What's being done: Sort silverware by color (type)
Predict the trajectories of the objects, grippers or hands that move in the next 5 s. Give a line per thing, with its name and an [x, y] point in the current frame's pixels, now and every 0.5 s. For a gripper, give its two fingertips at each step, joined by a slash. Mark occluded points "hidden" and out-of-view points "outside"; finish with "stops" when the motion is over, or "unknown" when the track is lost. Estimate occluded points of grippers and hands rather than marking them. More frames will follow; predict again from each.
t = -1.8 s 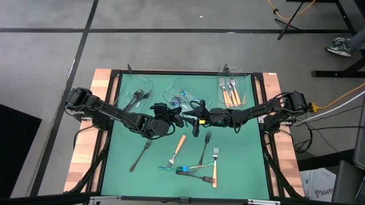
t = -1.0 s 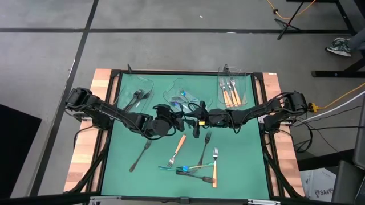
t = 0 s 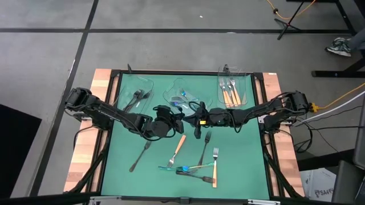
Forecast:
iridescent fork: [185, 119] [185, 119] [185, 116] [188, 99] [191, 93] [189, 99] [188, 99] [187, 102] stops
robot's left gripper: [183, 115]/[184, 115] [183, 117]/[183, 117] [182, 119]/[184, 121] [180, 136]/[182, 138] [179, 136]/[181, 139] [178, 136]/[180, 138] [178, 136]/[180, 138] [178, 136]/[180, 138] [175, 144]/[177, 147] [157, 158]/[159, 160] [142, 156]/[145, 158]
robot's right gripper: [183, 118]/[183, 118] [185, 116]/[185, 116] [185, 116]/[185, 116] [188, 101]/[188, 101] [193, 94]/[193, 94] [191, 101]/[191, 101] [190, 101]/[190, 101] [190, 101]/[190, 100] [189, 101]/[191, 99] [190, 101]/[191, 99] [189, 95]/[190, 93]

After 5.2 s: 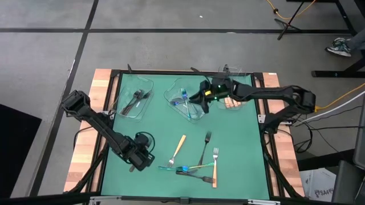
dark metal fork: [141, 155] [141, 155] [141, 155] [141, 155] [140, 155] [142, 156] [151, 156] [156, 142] [151, 115] [145, 97] [138, 88]
robot's left gripper: [143, 152]/[145, 154] [140, 150]/[143, 152] [142, 151]/[145, 153] [142, 151]/[145, 153] [142, 151]/[144, 152] [143, 152]/[143, 152] [154, 158]/[154, 159] [161, 140]/[161, 140] [155, 113]/[155, 113] [150, 94]/[150, 95] [142, 84]/[142, 84]
robot's right gripper: [189, 101]/[189, 99] [189, 125]/[188, 122] [192, 136]/[192, 133] [193, 142]/[193, 139] [193, 145]/[193, 142] stops

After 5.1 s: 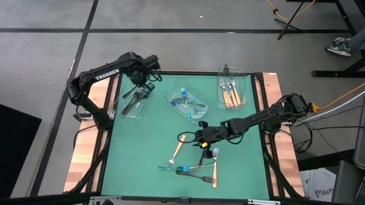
dark metal fork: [137, 87] [137, 92] [136, 98] [136, 103] stops
robot's left gripper: [140, 84]/[140, 85] [139, 96]/[139, 96] [140, 99]/[140, 99] [139, 102]/[140, 102] [139, 101]/[140, 102] [138, 101]/[140, 103] [141, 96]/[143, 98] [151, 93]/[153, 95] [160, 112]/[162, 115] [167, 142]/[168, 145] [171, 162]/[171, 166]

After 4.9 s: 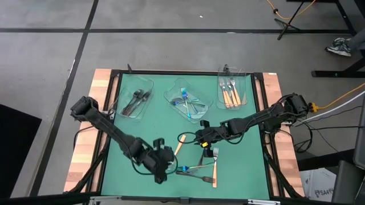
iridescent teal fork: [178, 170] [178, 170] [178, 170] [178, 170] [178, 169] [179, 165] [180, 162] [190, 144] [201, 129] [209, 124] [215, 126]
robot's left gripper: [171, 160]/[171, 163] [168, 168]/[168, 171] [166, 167]/[166, 170] [165, 168]/[165, 171] [165, 168]/[165, 170] [165, 169]/[165, 169] [174, 169]/[174, 169] [186, 144]/[186, 144] [198, 129]/[198, 129] [208, 124]/[208, 124] [216, 125]/[216, 125]
robot's right gripper: [194, 143]/[194, 140] [194, 143]/[194, 140] [194, 143]/[194, 140] [194, 143]/[194, 140] [194, 143]/[194, 140] [194, 143]/[194, 140] [202, 135]/[202, 132] [224, 115]/[225, 111] [226, 111]/[226, 108] [221, 116]/[221, 113] [220, 126]/[219, 122]

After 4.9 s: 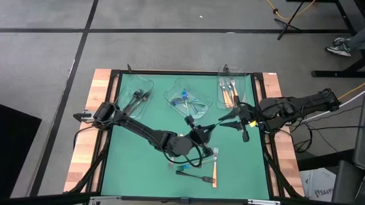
iridescent teal fork: [214, 126] [217, 129] [217, 129] [217, 128] [217, 126] [216, 123] [213, 109] [205, 99] [195, 92] [191, 97] [189, 99]
robot's left gripper: [214, 125]/[214, 125] [218, 128]/[218, 128] [218, 128]/[218, 128] [218, 128]/[218, 128] [217, 126]/[219, 128] [206, 125]/[209, 128] [203, 138]/[205, 142] stops
robot's right gripper: [220, 124]/[219, 120] [221, 126]/[220, 122] [216, 129]/[215, 125] [216, 126]/[216, 126] [215, 123]/[215, 123] [214, 121]/[214, 121] [213, 109]/[213, 109] [197, 94]/[197, 94] [193, 98]/[193, 98] [193, 103]/[193, 103] [192, 103]/[192, 103]

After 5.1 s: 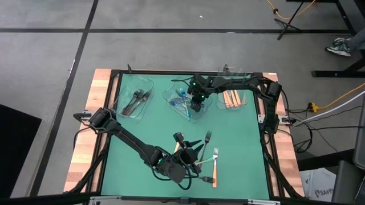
iridescent teal fork: [189, 100] [189, 100] [189, 101] [190, 104] [190, 107] stops
robot's left gripper: [201, 140]/[203, 143] [201, 140]/[203, 143] [201, 140]/[203, 143] [201, 140]/[203, 143] [203, 145]/[205, 149] [205, 150]/[206, 154] [201, 157]/[202, 160] [185, 152]/[186, 155] [172, 156]/[175, 158] stops
robot's right gripper: [191, 103]/[192, 103] [192, 103]/[192, 103] [191, 103]/[192, 102] [191, 104]/[192, 102] [193, 97]/[194, 95] [203, 93]/[203, 91] [214, 95]/[215, 93] [222, 96]/[222, 94] [218, 114]/[218, 111] [213, 126]/[212, 123] [211, 128]/[211, 125]

